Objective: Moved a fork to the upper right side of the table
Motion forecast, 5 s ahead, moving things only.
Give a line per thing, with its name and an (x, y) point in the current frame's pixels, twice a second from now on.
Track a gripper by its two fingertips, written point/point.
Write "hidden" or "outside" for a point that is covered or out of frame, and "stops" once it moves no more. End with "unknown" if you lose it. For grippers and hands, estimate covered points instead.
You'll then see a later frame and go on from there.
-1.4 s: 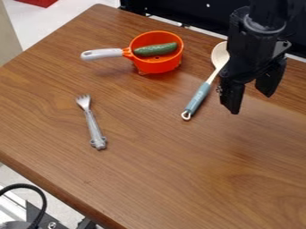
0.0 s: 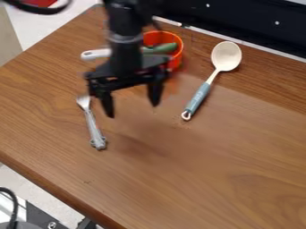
silver fork: (92, 123) (92, 123) (92, 123) (92, 123) (92, 123) (95, 122) (116, 120) (157, 116) (213, 110) (263, 109) (281, 119)
black robot gripper: (111, 117)/(155, 106) (88, 127)/(128, 112) (80, 130)/(119, 114) (84, 137)/(120, 121) (83, 134)/(118, 118) (89, 128)/(105, 121) (111, 125)/(123, 120) (153, 120)/(162, 114) (208, 116)/(215, 109) (257, 117)/(262, 110) (274, 129)/(281, 119)

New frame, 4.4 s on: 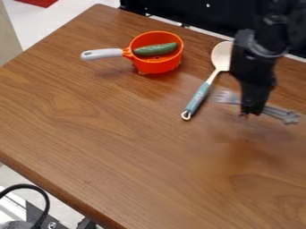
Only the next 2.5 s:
silver fork: (257, 107) (281, 118) (278, 124) stops
black robot gripper: (251, 115)/(256, 108) (274, 127)/(280, 118) (273, 138)/(282, 124) (255, 131)/(274, 110) (201, 130)/(236, 120) (159, 129)/(206, 128)

